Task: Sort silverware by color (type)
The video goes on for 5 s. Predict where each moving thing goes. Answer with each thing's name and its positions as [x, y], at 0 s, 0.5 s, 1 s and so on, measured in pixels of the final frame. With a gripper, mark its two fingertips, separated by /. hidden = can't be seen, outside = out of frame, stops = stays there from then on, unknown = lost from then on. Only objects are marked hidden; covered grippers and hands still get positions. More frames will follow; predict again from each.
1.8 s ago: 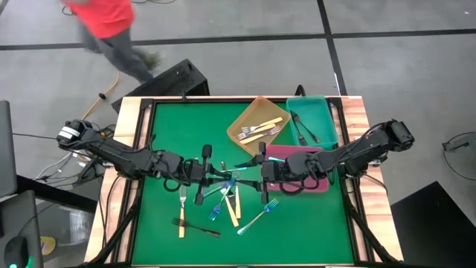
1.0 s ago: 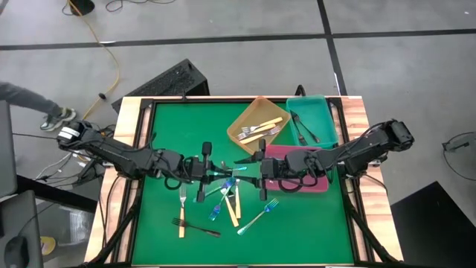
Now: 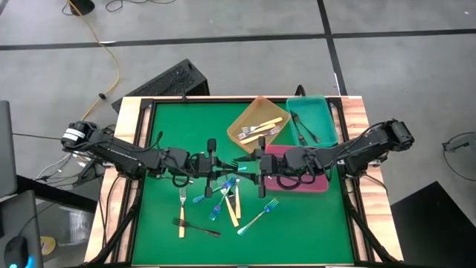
black fork: [233, 170] [233, 168] [234, 165] [236, 161] [241, 157] [259, 151] [272, 142] [283, 131] [295, 120] [304, 118] [307, 125]
robot's left gripper: [237, 170]/[237, 170] [237, 169]/[237, 169] [238, 167]/[238, 167] [236, 164]/[236, 171] [233, 159]/[234, 168] [229, 159]/[230, 168] [209, 151]/[210, 160] [203, 150]/[204, 158] stops
robot's right gripper: [234, 172]/[234, 161] [234, 167]/[234, 166] [234, 163]/[234, 162] [235, 159]/[235, 158] [236, 157]/[236, 156] [245, 152]/[245, 151] [271, 145]/[272, 145] [282, 149]/[282, 148] [294, 112]/[294, 111] [309, 108]/[310, 107] [308, 113]/[309, 112]

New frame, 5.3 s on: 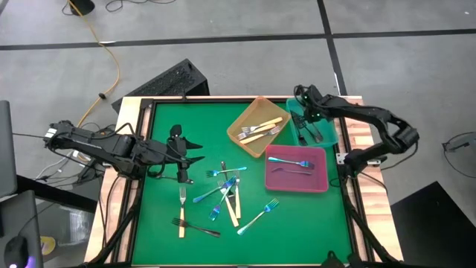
iridescent blue fork: [215, 190] [215, 190] [215, 190] [215, 190] [215, 190] [215, 190] [215, 190] [215, 190] [216, 191] [215, 187] [217, 175]
robot's left gripper: [203, 147]/[204, 156] [203, 147]/[204, 156] [200, 150]/[201, 158] [198, 156]/[199, 164] [209, 175]/[209, 184] [210, 179]/[212, 187] [213, 184]/[215, 191] [214, 184]/[216, 191] [218, 191]/[219, 196] [218, 193]/[218, 193] [219, 169]/[219, 170]
robot's right gripper: [307, 117]/[308, 116] [304, 121]/[306, 120] [300, 122]/[306, 119] [301, 112]/[307, 109] [294, 118]/[299, 115] [293, 131]/[298, 127] [289, 136]/[293, 132] [288, 138]/[292, 134] [286, 141]/[290, 136] [285, 141]/[290, 136] [266, 134]/[269, 128]

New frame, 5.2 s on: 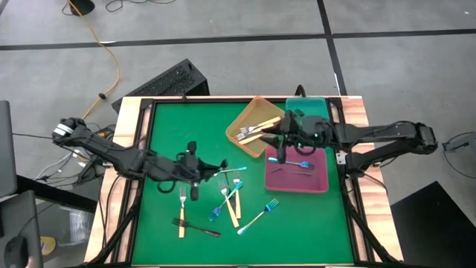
iridescent blue fork: [218, 170] [219, 165] [221, 165] [222, 166] [225, 164] [227, 163] [229, 158] [244, 151] [267, 153] [283, 164] [292, 168]
robot's left gripper: [220, 170]/[220, 170] [222, 169]/[222, 169] [223, 168]/[223, 168] [225, 169]/[225, 169] [227, 167]/[227, 167] [227, 167]/[227, 168] [227, 165]/[227, 171] [223, 159]/[224, 169] [216, 159]/[217, 169] [210, 159]/[209, 170] [210, 161]/[209, 172]
robot's right gripper: [259, 139]/[260, 132] [238, 158]/[239, 149] [225, 167]/[226, 152] [220, 169]/[221, 153] [221, 169]/[221, 155] [221, 163]/[221, 162] [222, 161]/[222, 160] [235, 151]/[236, 150] [277, 155]/[277, 154] [287, 167]/[288, 166] [286, 170]/[286, 169]

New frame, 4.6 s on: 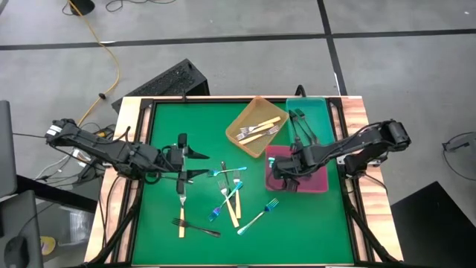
robot's left gripper: [209, 159]/[209, 170] [210, 161]/[209, 172] [210, 161]/[209, 172] [207, 159]/[207, 170] [197, 167]/[198, 176] [185, 176]/[188, 184] [182, 180]/[186, 188] [183, 188]/[189, 194] [173, 202]/[180, 207] [173, 205]/[179, 211] [179, 211]/[186, 215]
robot's right gripper: [288, 169]/[288, 168] [287, 169]/[287, 168] [283, 169]/[283, 166] [282, 172]/[284, 164] [279, 172]/[281, 162] [279, 177]/[280, 167] stops

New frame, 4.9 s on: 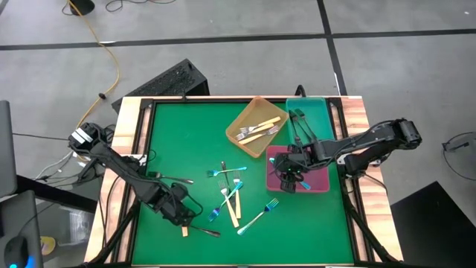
wooden-handled fork: [182, 211] [182, 211] [182, 211] [180, 208] [181, 201] [200, 183] [222, 176] [228, 177] [228, 174] [230, 171] [231, 168]
black fork: [196, 228] [196, 228] [196, 228] [189, 228] [184, 228] [189, 225] stops
robot's left gripper: [178, 211]/[185, 216] [180, 210]/[188, 211] [175, 206]/[183, 207] [176, 205]/[181, 206] [186, 194]/[186, 195] [202, 173]/[202, 173] [225, 168]/[225, 168] [232, 173]/[232, 173] [231, 171]/[231, 172] [232, 167]/[232, 168] [232, 166]/[232, 166]
robot's right gripper: [278, 178]/[281, 168] [278, 178]/[280, 168] [276, 178]/[278, 168] [276, 178]/[278, 168] [276, 178]/[278, 168] [269, 177]/[271, 167] [251, 172]/[252, 161] [238, 170]/[238, 158] [233, 178]/[232, 166] [232, 179]/[231, 166] [231, 171]/[230, 159]

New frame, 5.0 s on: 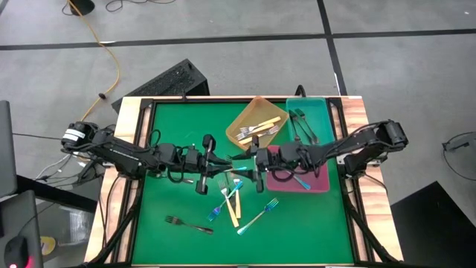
wooden-handled fork: [231, 168] [234, 166] [236, 164] [237, 159] [240, 143] [248, 128] [251, 125] [254, 125] [258, 126] stops
robot's left gripper: [232, 166]/[232, 166] [236, 166]/[236, 166] [237, 164]/[237, 165] [238, 156]/[238, 162] [225, 144]/[227, 154] [215, 145]/[217, 154] stops
robot's right gripper: [231, 171]/[230, 159] [231, 169]/[231, 159] [231, 166]/[231, 162] [231, 159]/[232, 155] [234, 145]/[235, 141] [243, 129]/[244, 125] [252, 125]/[252, 122] [261, 125]/[261, 122] [261, 126]/[260, 124] [262, 132]/[261, 130] [262, 132]/[261, 129]

